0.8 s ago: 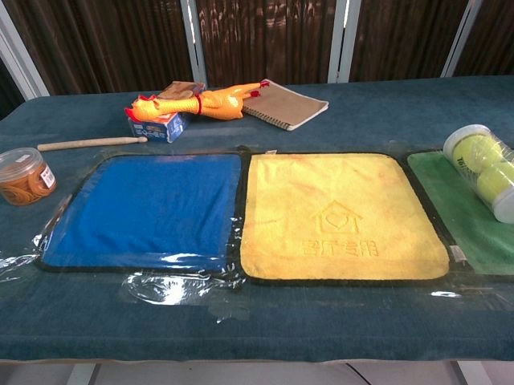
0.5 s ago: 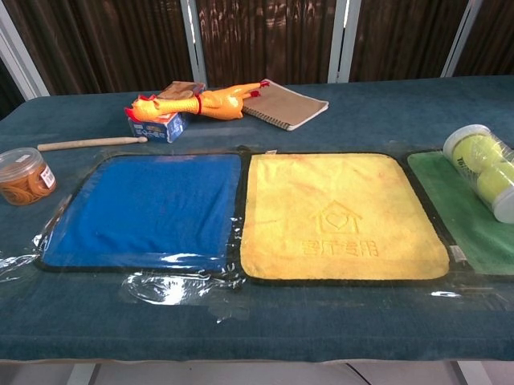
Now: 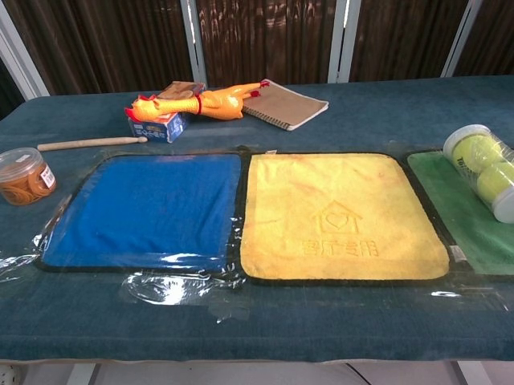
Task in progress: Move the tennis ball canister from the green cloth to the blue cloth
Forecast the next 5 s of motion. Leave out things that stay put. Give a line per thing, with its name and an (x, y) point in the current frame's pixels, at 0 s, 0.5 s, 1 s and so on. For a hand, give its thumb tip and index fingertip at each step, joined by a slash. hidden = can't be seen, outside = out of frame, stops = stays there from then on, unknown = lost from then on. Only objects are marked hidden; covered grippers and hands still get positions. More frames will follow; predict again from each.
clear tennis ball canister: (492, 172) (474, 173) (448, 175) (413, 177) (385, 177) (355, 177) (327, 177) (297, 178) (267, 178) (218, 179) (173, 180)
right five-fingered robot hand: outside (512, 215)/(487, 160) (498, 220)/(468, 164) (472, 232)/(439, 175) (443, 233)/(412, 174) (411, 227)/(379, 172) (379, 223)/(349, 173) (346, 218)/(319, 173) (313, 215)/(290, 172) (278, 214)/(258, 167) (248, 215)/(232, 167)

